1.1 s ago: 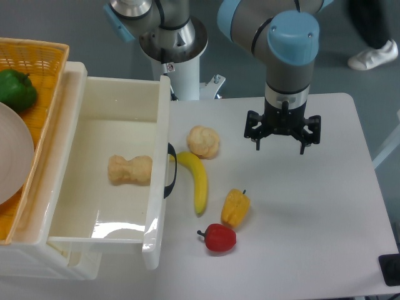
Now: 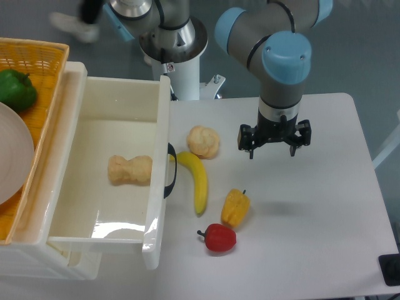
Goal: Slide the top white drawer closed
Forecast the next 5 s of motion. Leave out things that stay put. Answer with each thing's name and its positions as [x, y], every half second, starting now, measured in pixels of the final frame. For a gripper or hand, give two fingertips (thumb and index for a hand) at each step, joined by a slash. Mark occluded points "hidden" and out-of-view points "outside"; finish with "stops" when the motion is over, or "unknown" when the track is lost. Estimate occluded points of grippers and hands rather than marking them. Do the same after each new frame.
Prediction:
top white drawer: [110, 166] [110, 166] [110, 166] [110, 166] [110, 166] [109, 166] [105, 165] [99, 166] [92, 167] [81, 167] [71, 166]
long bread piece: [130, 170] [130, 170] [130, 170] [130, 170] [130, 170] [129, 169] [124, 168] [117, 170] [108, 170] [93, 170] [81, 169]
gripper: [289, 152]/[252, 155] [276, 161]/[240, 165] [252, 183]/[217, 187] [231, 190]/[197, 191] [224, 190]/[190, 191] [218, 191]/[184, 191] [213, 191]/[178, 190] [207, 191]/[172, 191] [200, 193]/[164, 192] [187, 194]/[151, 193] [171, 194]/[135, 191]

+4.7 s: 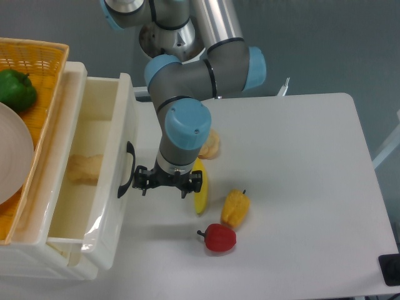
top white drawer: [76, 166] [69, 166] [62, 165] [57, 165] [53, 164] stops
long bread piece: [88, 169] [78, 169] [69, 168] hidden hidden hidden hidden hidden hidden hidden hidden
human hand: outside outside outside outside outside outside outside outside outside [99, 277]/[102, 250] [97, 213]/[96, 188]
gripper: [181, 195]/[144, 192] [168, 195]/[131, 191] [165, 195]/[128, 191] [159, 195]/[122, 191] [156, 194]/[120, 190] [155, 194]/[118, 190] [153, 194]/[116, 190] [152, 194]/[115, 190] [165, 196]/[128, 193] [222, 187]/[184, 181] [276, 164]/[239, 153]

